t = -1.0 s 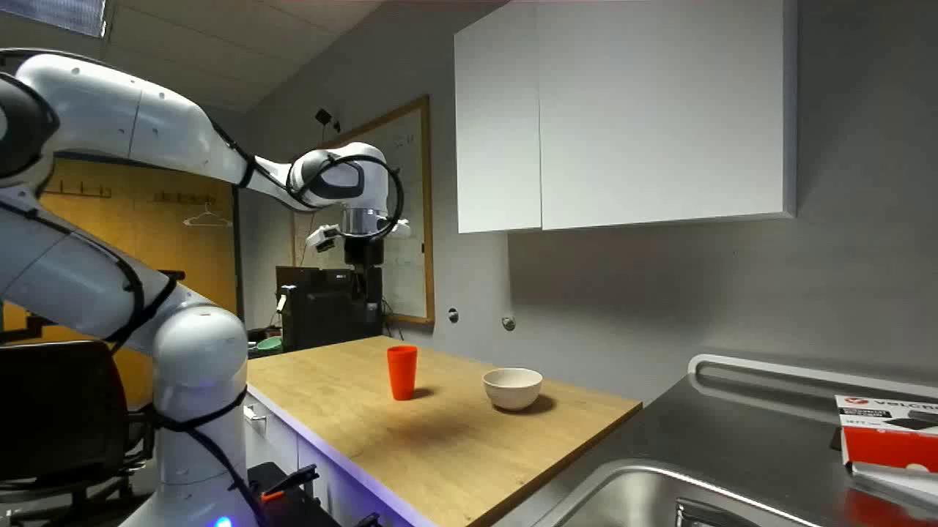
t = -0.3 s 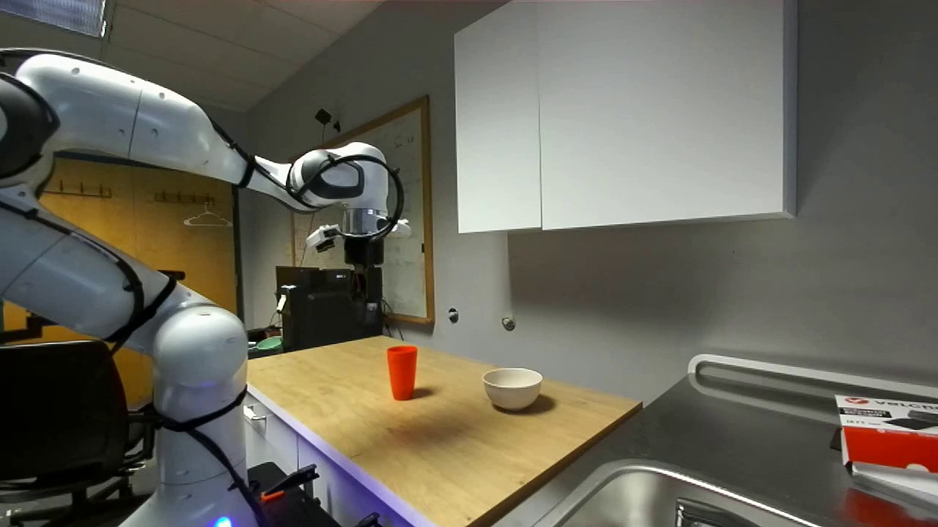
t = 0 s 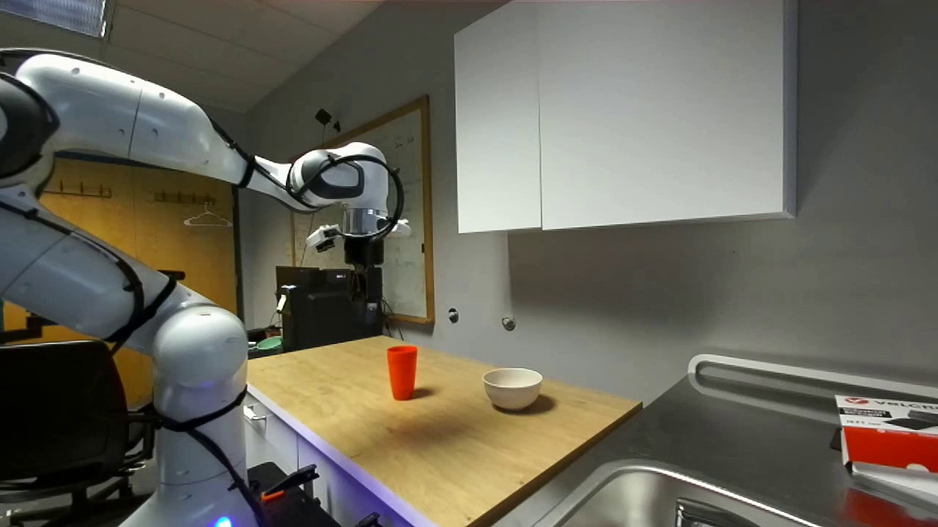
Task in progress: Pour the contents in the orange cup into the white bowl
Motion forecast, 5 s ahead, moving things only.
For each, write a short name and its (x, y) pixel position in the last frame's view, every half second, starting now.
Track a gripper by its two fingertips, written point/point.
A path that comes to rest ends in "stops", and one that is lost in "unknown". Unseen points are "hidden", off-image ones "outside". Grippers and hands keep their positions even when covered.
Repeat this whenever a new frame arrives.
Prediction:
orange cup: (402, 372) (402, 372) (402, 372) (402, 372) (402, 372) (402, 372) (407, 369) (412, 366) (433, 354) (462, 339) (491, 324)
gripper: (371, 322)/(359, 319) (376, 324)/(363, 321) (384, 327)/(366, 324) (387, 325)/(365, 323) (393, 332)/(370, 329) (403, 346)/(380, 341) (405, 360)/(390, 356) (404, 358)/(402, 358) (415, 338)/(414, 337) (451, 312)/(450, 312) (483, 314)/(482, 313)

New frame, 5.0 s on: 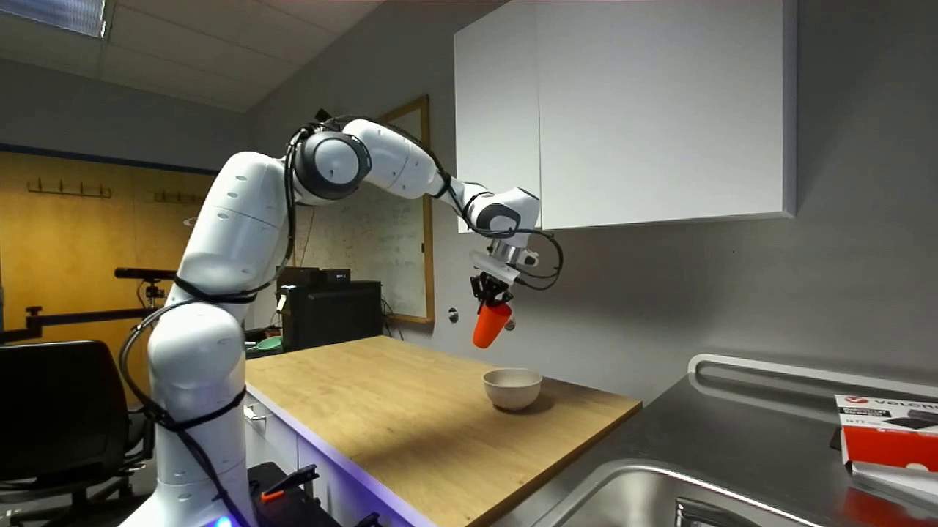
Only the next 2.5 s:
orange cup: (491, 324) (499, 331) (498, 339) stops
gripper: (483, 314)/(482, 313) (493, 321)/(492, 320) stops

